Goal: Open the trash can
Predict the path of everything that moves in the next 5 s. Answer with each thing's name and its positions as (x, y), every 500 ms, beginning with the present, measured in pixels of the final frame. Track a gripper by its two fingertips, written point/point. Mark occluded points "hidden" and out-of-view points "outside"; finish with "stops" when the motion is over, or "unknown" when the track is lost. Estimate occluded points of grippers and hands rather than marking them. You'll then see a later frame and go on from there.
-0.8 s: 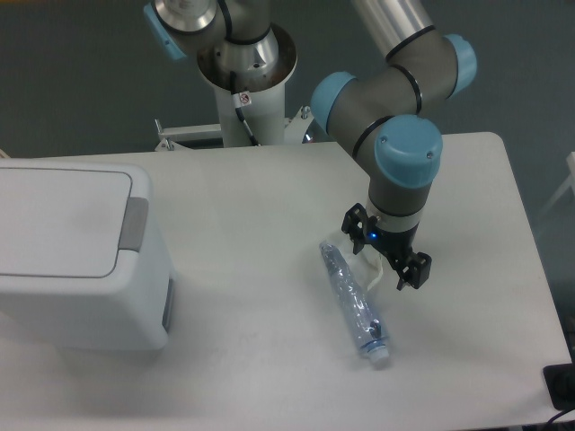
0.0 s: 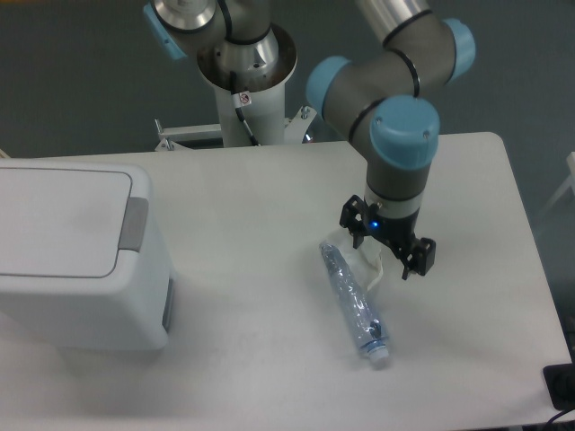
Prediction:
gripper: (406, 277)/(364, 246) (368, 270)/(315, 253) (301, 272)/(242, 262) (242, 248)/(176, 236) (210, 234)/(144, 218) (207, 239)/(142, 224) (208, 241)/(144, 227) (207, 240)/(144, 226) (252, 240)/(186, 227) (401, 245)/(339, 232) (468, 250)/(413, 230)

